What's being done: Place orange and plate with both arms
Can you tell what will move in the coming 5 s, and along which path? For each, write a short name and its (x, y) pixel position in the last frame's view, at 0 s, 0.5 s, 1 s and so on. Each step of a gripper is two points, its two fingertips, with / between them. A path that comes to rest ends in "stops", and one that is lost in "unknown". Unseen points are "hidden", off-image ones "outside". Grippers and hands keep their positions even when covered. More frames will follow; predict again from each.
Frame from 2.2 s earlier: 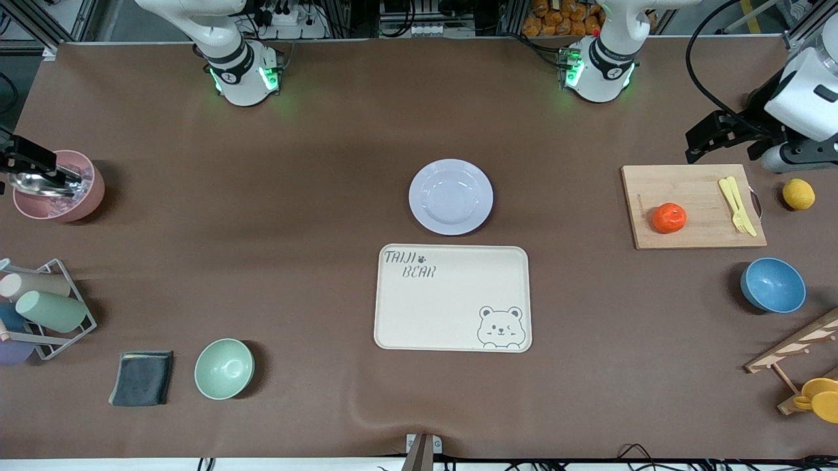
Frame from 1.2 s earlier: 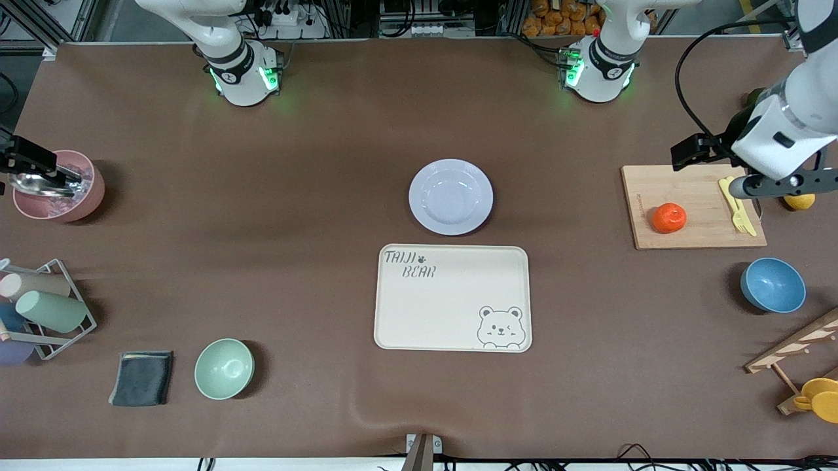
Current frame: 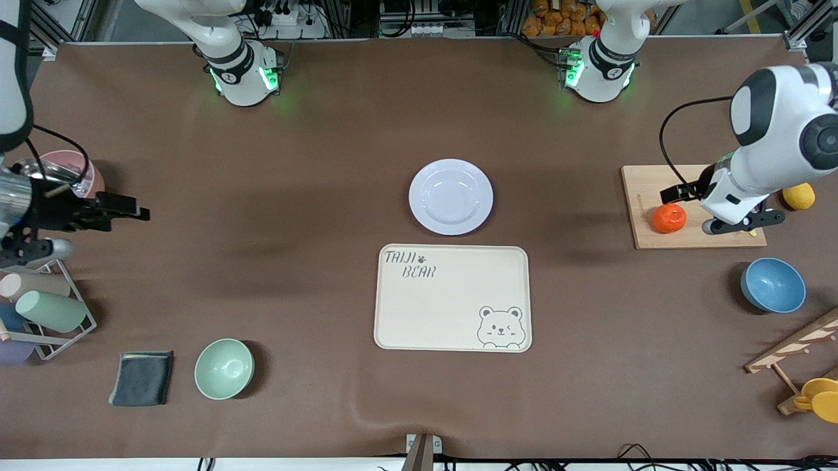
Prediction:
orange: (669, 217) (669, 217) (669, 217) (669, 217) (670, 220) (657, 223) (613, 216) hidden hidden hidden (450, 195)
robot's left gripper: (667, 201)/(707, 193) (663, 220)/(700, 214) (658, 221)/(694, 216) (651, 222)/(685, 218) (654, 223)/(680, 221) (653, 229)/(682, 228) (579, 209)/(609, 209) (511, 184)/(539, 182) (457, 170)/(484, 168) (442, 185)/(467, 182) (435, 190)/(459, 187)
robot's right gripper: (113, 226)/(148, 216) (175, 235)/(200, 231) (232, 240)/(252, 240) (290, 233)/(306, 234) (327, 220)/(341, 218) (370, 213)/(381, 210) (391, 206)/(400, 202) stops

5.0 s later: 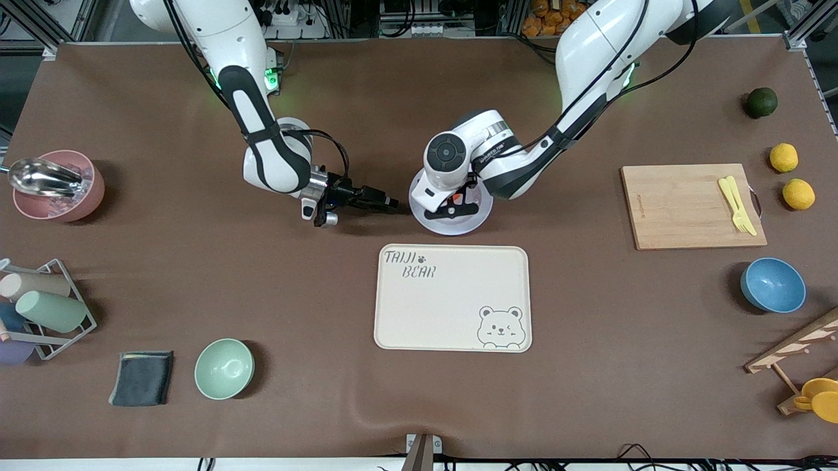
orange: (450, 195) (450, 195) (450, 195) (450, 195) (453, 196) (457, 199) (467, 214) (465, 250) (460, 290) (459, 307) (457, 307)
white round plate: (450, 196) (450, 196) (450, 196) (450, 196) (453, 196) (458, 196) (463, 205) (462, 238) (458, 277) (457, 294) (455, 294)
robot's left gripper: (434, 190)/(459, 187) (432, 194)/(463, 189) (430, 210)/(465, 202) (474, 240)/(513, 226) (559, 252)/(604, 238) (655, 220)/(706, 212) (693, 168)/(747, 163) (696, 151)/(752, 150) (698, 155)/(755, 157) stops
robot's right gripper: (388, 208)/(398, 204) (388, 208)/(397, 205) (390, 206)/(400, 202) (403, 199)/(412, 195) (415, 197)/(422, 194) (426, 193)/(427, 193) (431, 200)/(432, 200) (433, 214)/(433, 214) (423, 268)/(424, 268) (424, 280)/(425, 280) (413, 278)/(423, 280)

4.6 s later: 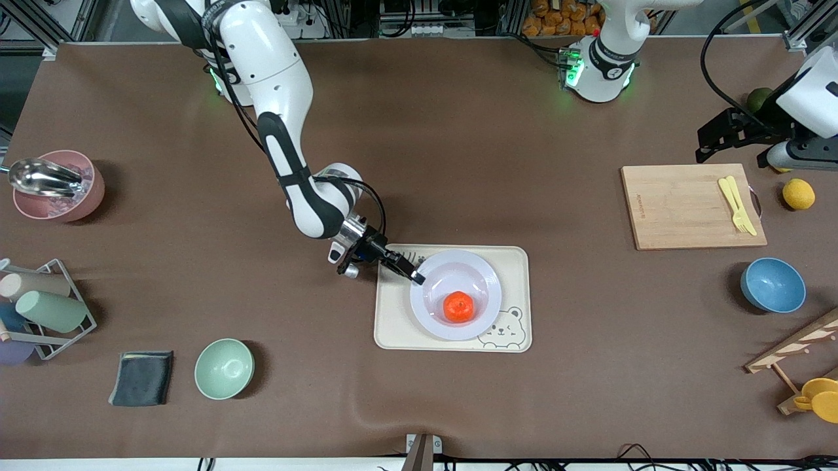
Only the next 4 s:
robot's right gripper: (421, 281)/(424, 282) (408, 276)/(421, 280) (382, 286)/(398, 294) (322, 297)/(341, 304) (239, 300)/(263, 303) (169, 290)/(201, 286) (95, 263)/(140, 254) (46, 218)/(98, 210) (35, 207)/(88, 201)

